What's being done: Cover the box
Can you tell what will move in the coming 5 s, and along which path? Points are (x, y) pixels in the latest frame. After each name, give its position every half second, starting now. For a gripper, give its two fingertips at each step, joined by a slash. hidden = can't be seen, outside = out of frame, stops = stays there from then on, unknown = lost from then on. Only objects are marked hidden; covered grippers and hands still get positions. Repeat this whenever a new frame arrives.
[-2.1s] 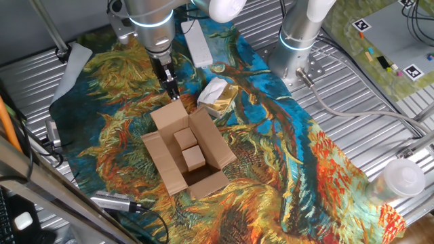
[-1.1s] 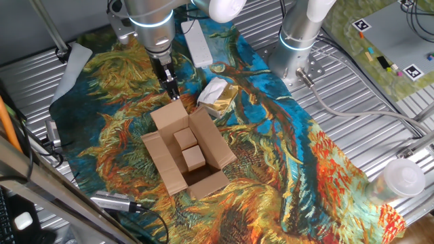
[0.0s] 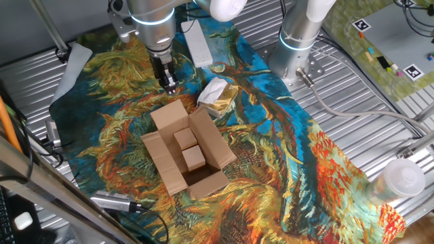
gripper: (170, 95)/(165, 85) (168, 90)/(168, 90) (168, 90)/(168, 90) (168, 90)/(168, 90) (168, 90)/(168, 90) (166, 88)/(166, 88) (153, 85)/(153, 85) (151, 91)/(151, 91) (157, 104)/(157, 104) (162, 112)/(162, 112) (162, 113)/(162, 113)

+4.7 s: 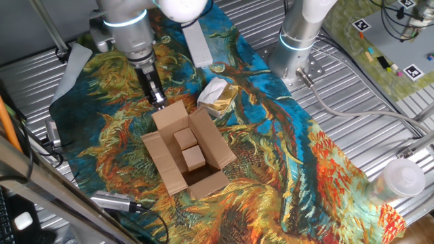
gripper: (162, 113)/(162, 113) (162, 113)/(162, 113) (162, 113)/(162, 113) (162, 113)/(162, 113) (162, 112)/(162, 112) (163, 113)/(163, 113) (166, 126)/(166, 126) (168, 140)/(168, 140) (171, 140)/(171, 140) (171, 140)/(171, 140) (172, 136)/(172, 136)

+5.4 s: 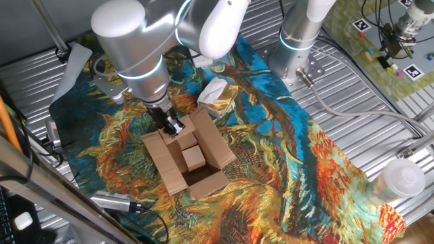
gripper: (173, 135)/(173, 135) (175, 135)/(175, 135) (175, 135)/(175, 135) (175, 135)/(175, 135) (175, 135)/(175, 135) (175, 135)/(175, 135) (175, 135)/(175, 135) (175, 136)/(175, 136) (182, 152)/(182, 152) (192, 175)/(192, 175) (204, 186)/(204, 186)

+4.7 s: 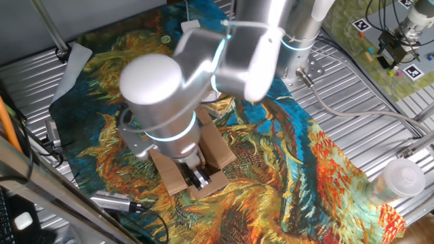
gripper: (196, 180)/(196, 180) (207, 189)/(207, 189) (207, 189)/(207, 189) (206, 190)/(206, 190) (207, 189)/(207, 189) (212, 194)/(212, 194) (219, 210)/(219, 210) (217, 209)/(217, 209) (212, 193)/(212, 193) (201, 177)/(201, 177) (197, 175)/(197, 175)

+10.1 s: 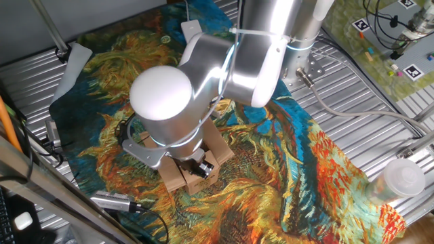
gripper: (195, 171)/(195, 171) (197, 167)/(197, 167) (219, 145)/(219, 145) (239, 135)/(239, 135) (231, 141)/(231, 141) (219, 147)/(219, 147) (210, 152)/(210, 152) (206, 158)/(206, 158) (205, 161)/(205, 161) stops

